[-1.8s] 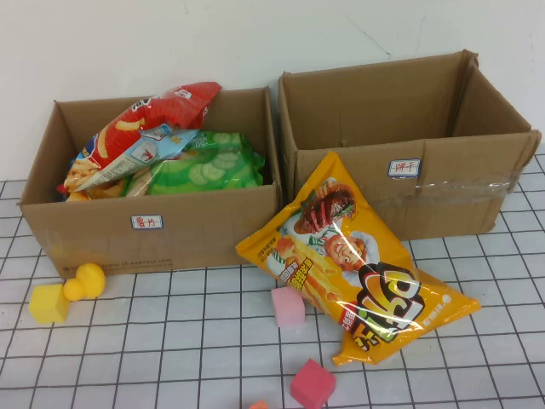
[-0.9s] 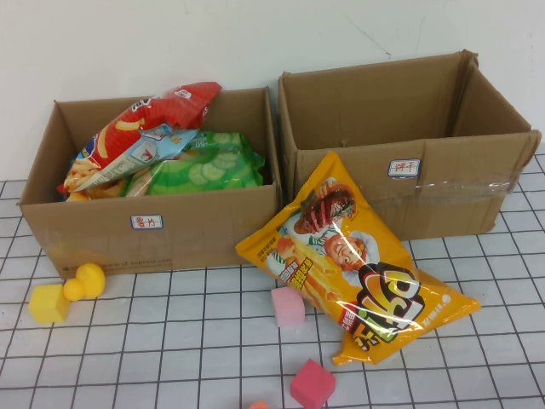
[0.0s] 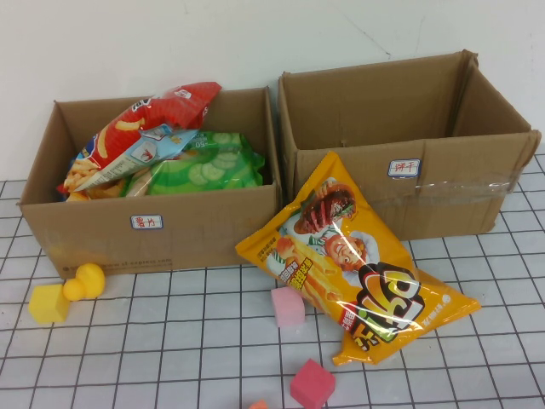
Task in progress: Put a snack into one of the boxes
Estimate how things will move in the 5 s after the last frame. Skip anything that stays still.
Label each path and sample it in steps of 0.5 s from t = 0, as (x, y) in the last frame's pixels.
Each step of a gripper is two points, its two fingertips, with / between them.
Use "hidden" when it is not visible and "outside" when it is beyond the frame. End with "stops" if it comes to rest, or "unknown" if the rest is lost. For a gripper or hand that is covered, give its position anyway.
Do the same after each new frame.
orange snack bag: (353, 266) (353, 266) (353, 266) (353, 266) (354, 266) (354, 266) (354, 266) (359, 266) (364, 266) (369, 266) (374, 267)
robot's left gripper: outside outside outside outside (155, 259)/(155, 259) (253, 258)/(272, 217) (254, 269)/(270, 230) (277, 247)/(287, 212) (285, 245)/(291, 228) (299, 243)/(299, 243) (290, 248)/(299, 225)

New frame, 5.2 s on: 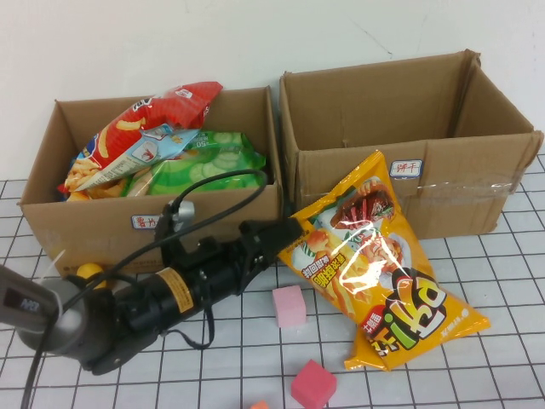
orange snack bag: (374, 267) (374, 267) (382, 267) (394, 272) (400, 273) (414, 274) (438, 279) (441, 273) (426, 256) (392, 268) (364, 277)
robot's left gripper: (286, 240)/(304, 214) (301, 250)/(321, 225) (312, 242)/(313, 240) (319, 251)/(321, 249) (314, 256)/(331, 228) (339, 238)/(353, 213) (375, 216)/(385, 200) (389, 215)/(389, 215) (403, 157)/(403, 157) (380, 203)/(380, 203) (348, 223)/(387, 228)

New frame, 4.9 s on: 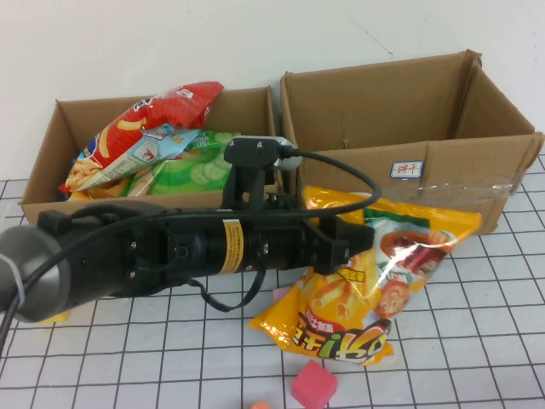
orange snack bag: (364, 277) (364, 279) (358, 259) (365, 258) (354, 276) (351, 274) (355, 261) (381, 262) (417, 277) stops
robot's left gripper: (352, 221)/(384, 225) (359, 230)/(367, 231) (364, 186)/(364, 186) (361, 168)/(361, 168) (352, 230)/(357, 232) (331, 227)/(372, 239) (354, 206)/(393, 231) (350, 203)/(391, 214) (326, 173)/(369, 173) (316, 221)/(351, 198) (333, 233)/(367, 211)

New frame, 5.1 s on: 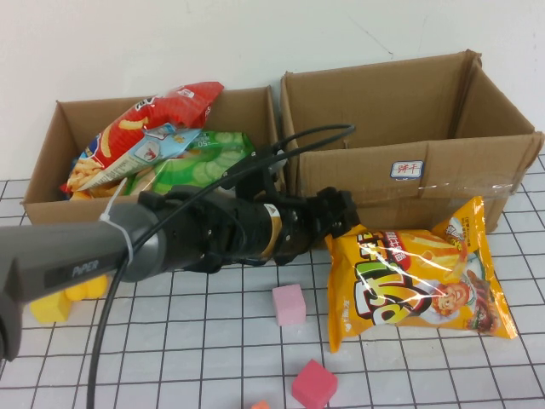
orange snack bag: (417, 277) (420, 278) (416, 268) (395, 239) (339, 174) (274, 101) (184, 79) (177, 103) (179, 108) stops
yellow rubber duck: (88, 284) (83, 306) stops
red snack bag: (142, 134) (145, 136) (146, 136) (146, 136) (146, 137) (146, 138) (141, 145) (137, 158) stops
robot's left gripper: (337, 232)/(370, 210) (357, 229)/(366, 224) (376, 201)/(377, 201) (394, 155)/(395, 155) (370, 84)/(370, 83) outside outside (111, 78)/(115, 58) (93, 50)/(111, 21) outside outside

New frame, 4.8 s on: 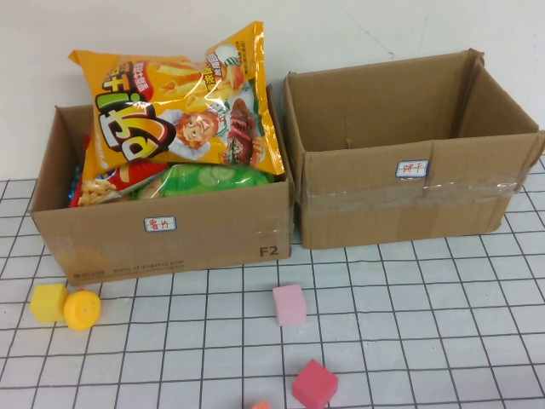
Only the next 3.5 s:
robot's left gripper: outside outside outside (32, 304)/(32, 304) outside outside outside outside

